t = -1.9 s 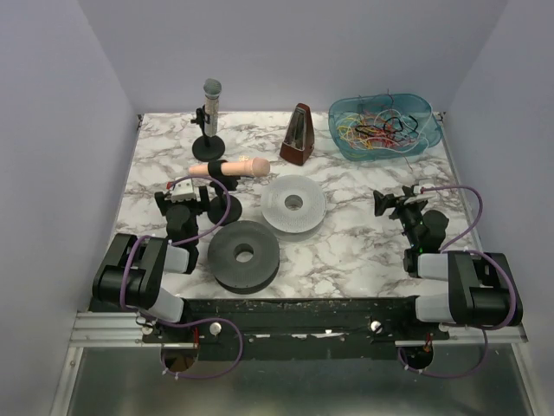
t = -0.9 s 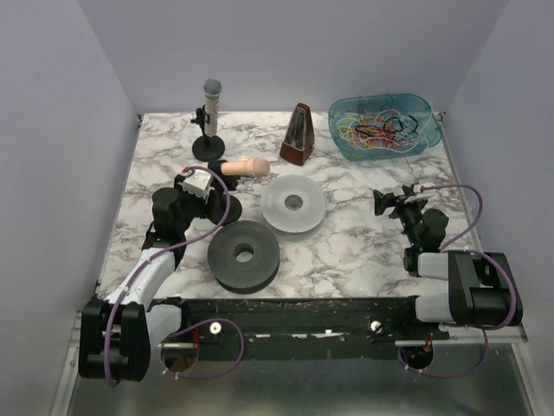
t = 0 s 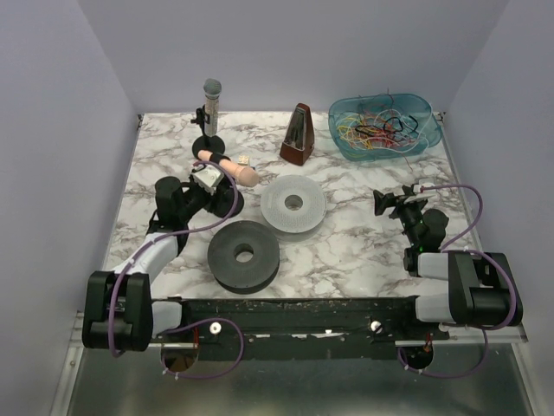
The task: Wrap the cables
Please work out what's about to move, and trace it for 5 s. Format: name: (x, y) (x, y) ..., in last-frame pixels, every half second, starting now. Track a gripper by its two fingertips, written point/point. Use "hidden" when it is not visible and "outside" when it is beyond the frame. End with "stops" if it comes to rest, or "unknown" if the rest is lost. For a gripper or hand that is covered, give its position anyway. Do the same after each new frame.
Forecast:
pink microphone on black stand: (229, 181) (229, 181) (229, 180) (231, 180) (235, 179) (240, 174) (251, 144) (297, 156) (355, 184) (405, 205) (424, 205)
robot's left gripper: (217, 178)/(230, 189) (215, 177)/(236, 198) (206, 178)/(218, 207) (224, 166)/(228, 201) (240, 158)/(242, 177) (242, 151)/(245, 162) (244, 115)/(250, 129) (315, 126)/(317, 141) (396, 166)/(394, 181) (434, 193)/(429, 205) (446, 184)/(435, 212)
robot's right gripper: (376, 190)/(404, 186) (376, 190)/(404, 186) (376, 190)/(404, 186) (376, 190)/(404, 186) (376, 190)/(404, 186) (377, 180)/(406, 174) (373, 157)/(403, 136) (393, 131)/(427, 114) (486, 121)/(534, 137) (516, 132)/outside (505, 134)/outside

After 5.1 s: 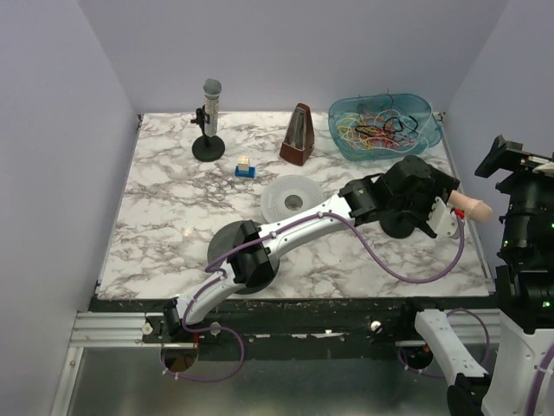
robot's left gripper: (449, 179)/(436, 212) (430, 190)/(417, 225) (350, 168)/(350, 206) (232, 171)/(251, 187) (215, 222)/(232, 238) (225, 230)/(225, 230) (199, 223)/(199, 223) (193, 214)/(204, 222) (197, 213)/(207, 221) (199, 208)/(209, 217) (200, 207)/(210, 217)
robot's right gripper: (500, 134)/outside (471, 138)/(524, 142) (435, 143)/(480, 139) (364, 160)/(390, 149) (322, 187)/(345, 176) (310, 192)/(334, 181) (314, 157)/(342, 143) (335, 219)/(344, 190) (375, 234)/(377, 206) (387, 232)/(389, 207) (372, 225)/(373, 200)

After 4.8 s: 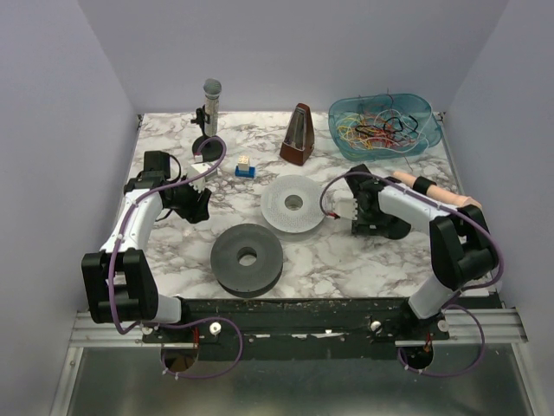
pink microphone on black stand: (424, 204) (424, 204) (442, 207) (462, 211) stops
thin red cable: (381, 133) (381, 133) (381, 133) (381, 133) (381, 133) (381, 133) (381, 133) (381, 133) (381, 133) (384, 128) (409, 94)
robot's left gripper: (200, 208)/(210, 217) (199, 207)/(209, 217) (199, 205)/(209, 215) (199, 206)/(209, 215) (198, 200)/(208, 209) (191, 185)/(210, 199) (186, 183)/(208, 195) (184, 187)/(206, 197) (184, 186)/(206, 196) (185, 185)/(207, 195) (183, 180)/(205, 192)
robot's right gripper: (385, 232)/(385, 207) (368, 229)/(369, 216) (389, 228)/(392, 216) (409, 226)/(414, 214) (393, 207)/(403, 186) (373, 132)/(396, 110) (384, 112)/(407, 99) (397, 122)/(416, 113) (400, 134)/(411, 129) (411, 121)/(411, 121) outside

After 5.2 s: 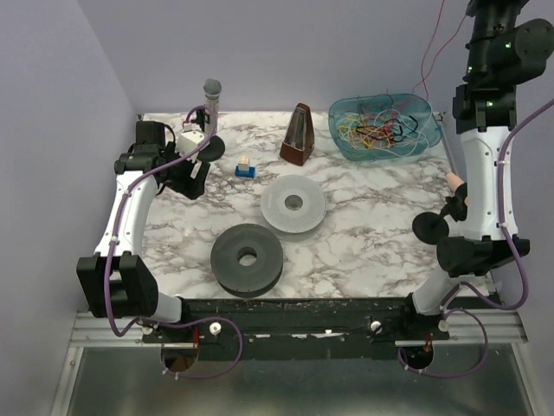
thin red cable: (420, 78) (411, 76) (351, 91) (321, 93) (311, 112) (262, 101) (240, 124) (215, 168) (220, 190) stops
robot's left gripper: (183, 178)/(205, 191) (183, 178)/(205, 191) (219, 130)/(240, 152) (277, 30)/(298, 68) (303, 38)/(304, 39) (244, 17)/(244, 17) (208, 29)/(208, 29) (168, 73)/(168, 73) (172, 101)/(172, 101) stops
robot's right gripper: outside outside outside outside (334, 16)/(334, 16) (307, 123)/(328, 95) (285, 183)/(295, 154) (284, 214)/(291, 185) (284, 203)/(297, 176) (288, 190)/(302, 165) (281, 184)/(294, 159)

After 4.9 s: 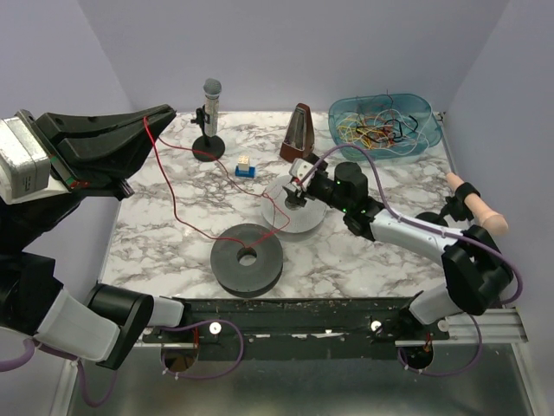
thin red cable: (220, 190) (216, 178) (238, 71) (196, 104) (189, 108) (168, 147) (182, 171) (205, 181) (206, 171) stops
robot's left gripper: (173, 104)/(173, 104) (165, 91)/(165, 91) (79, 26)/(79, 26) outside (91, 28)/(91, 28) (115, 43)/(115, 43) (135, 75)/(135, 75) (180, 122)/(180, 122) (194, 117)/(194, 117) (192, 106)/(192, 106) (192, 101)/(192, 101)
robot's right gripper: (283, 186)/(296, 160) (297, 159)/(297, 159) (403, 71)/(403, 71) (422, 52)/(422, 52) (392, 98)/(422, 93) (385, 102)/(417, 91) (303, 152)/(325, 115) (217, 157)/(234, 124) (212, 251)/(216, 216) (204, 217)/(221, 197) (209, 220)/(212, 215)

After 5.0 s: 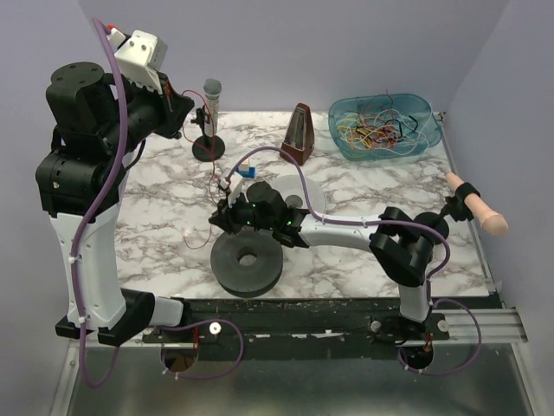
thin red cable: (207, 174) (212, 179) (240, 208) (242, 201) (243, 202) (243, 202) (242, 205) (236, 222) (213, 221) (210, 215) (210, 212)
robot's left gripper: (192, 101)/(192, 101) (182, 97)/(182, 97) (163, 111)/(199, 124) (222, 162)/(226, 199) (259, 238)/(239, 251) (273, 211)/(258, 220) (267, 212)/(267, 212) (234, 224)/(234, 224) (178, 182)/(178, 182) (174, 173)/(174, 173) (179, 167)/(179, 167)
robot's right gripper: (209, 220)/(212, 215) (222, 229)/(222, 229) (227, 198)/(227, 198) (228, 180)/(228, 180) (224, 187)/(224, 187) (225, 198)/(225, 198) (225, 198)/(225, 198) (242, 199)/(261, 185) (255, 254)/(265, 217) (256, 294)/(251, 266) (248, 279)/(247, 271)

